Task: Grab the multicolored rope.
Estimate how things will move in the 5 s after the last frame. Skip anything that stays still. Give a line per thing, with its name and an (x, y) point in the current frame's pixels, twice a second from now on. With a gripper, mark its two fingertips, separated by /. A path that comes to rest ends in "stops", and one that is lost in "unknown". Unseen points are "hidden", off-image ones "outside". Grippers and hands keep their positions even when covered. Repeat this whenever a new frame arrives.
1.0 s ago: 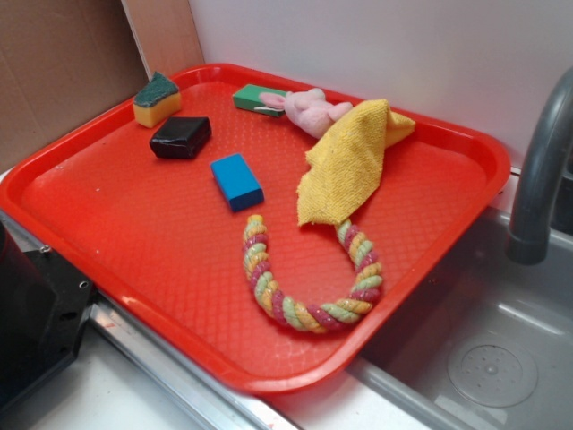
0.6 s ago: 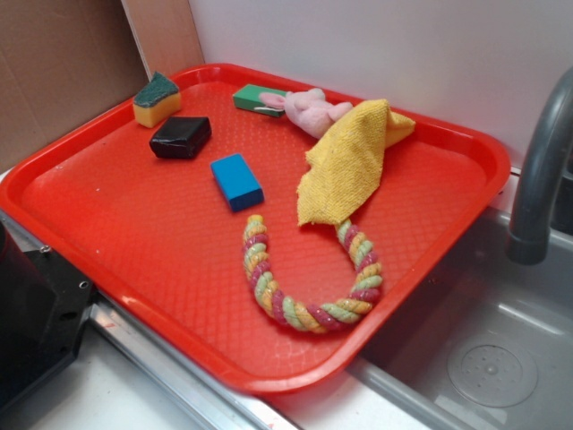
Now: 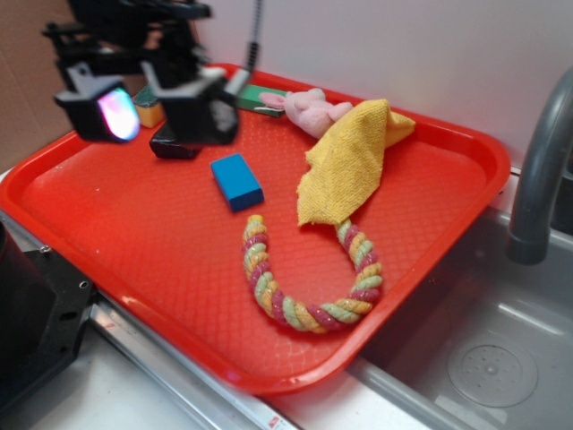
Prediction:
multicolored rope: (311, 283) (311, 283) (311, 283) (300, 294) (282, 311) (280, 310) (280, 310) (280, 310) (280, 310) (284, 314) (266, 298)
robot's right gripper: (133, 151)/(210, 154) (234, 199)/(317, 204) (216, 229)/(288, 239) (227, 288)/(297, 306) (204, 282)/(235, 289) (143, 176)/(163, 177) (197, 225)/(248, 231) (229, 239)/(296, 251) (226, 252)/(293, 268) (207, 276)/(282, 293) (228, 293)/(283, 302)

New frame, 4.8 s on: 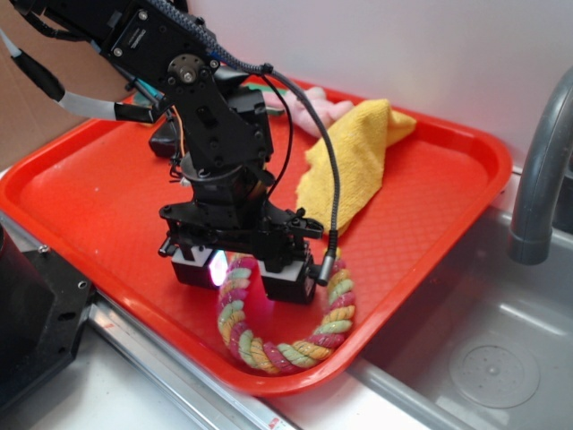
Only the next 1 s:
multicolored rope: (286, 316) (237, 272) (189, 227)
robot's right gripper: (219, 293)/(287, 306) (239, 289)/(276, 294) (180, 176)/(207, 180)

